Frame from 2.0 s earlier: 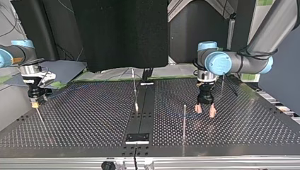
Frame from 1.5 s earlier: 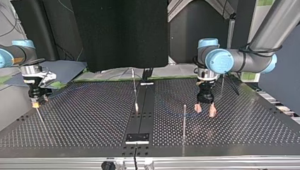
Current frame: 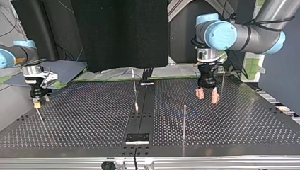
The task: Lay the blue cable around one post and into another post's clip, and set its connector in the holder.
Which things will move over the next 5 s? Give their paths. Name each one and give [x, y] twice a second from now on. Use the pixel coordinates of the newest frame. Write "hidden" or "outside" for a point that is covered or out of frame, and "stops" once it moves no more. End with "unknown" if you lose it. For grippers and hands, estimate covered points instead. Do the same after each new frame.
robot's left gripper: [207, 94] [207, 93] [208, 89] [210, 85] [200, 77] [196, 77] [190, 85] [190, 85] [190, 85] [188, 84] [184, 77]

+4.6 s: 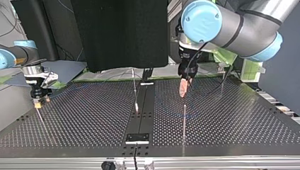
robot's left gripper: [186, 82] [183, 75] [166, 64] [164, 56] [174, 51] [180, 43] [180, 37] [181, 43] [180, 48] [180, 52] [182, 56]

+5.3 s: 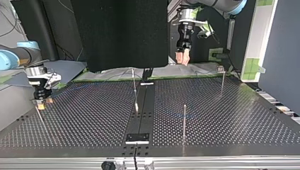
robot's right gripper: [45, 103] [45, 104] [45, 104] [45, 104] [46, 104] [46, 104] [49, 103] [54, 98] [58, 96] [58, 94] [70, 84]

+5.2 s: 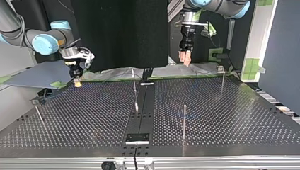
robot's right gripper: [79, 81] [93, 76] [105, 72] [125, 64] [140, 56] [147, 48] [138, 50] stops

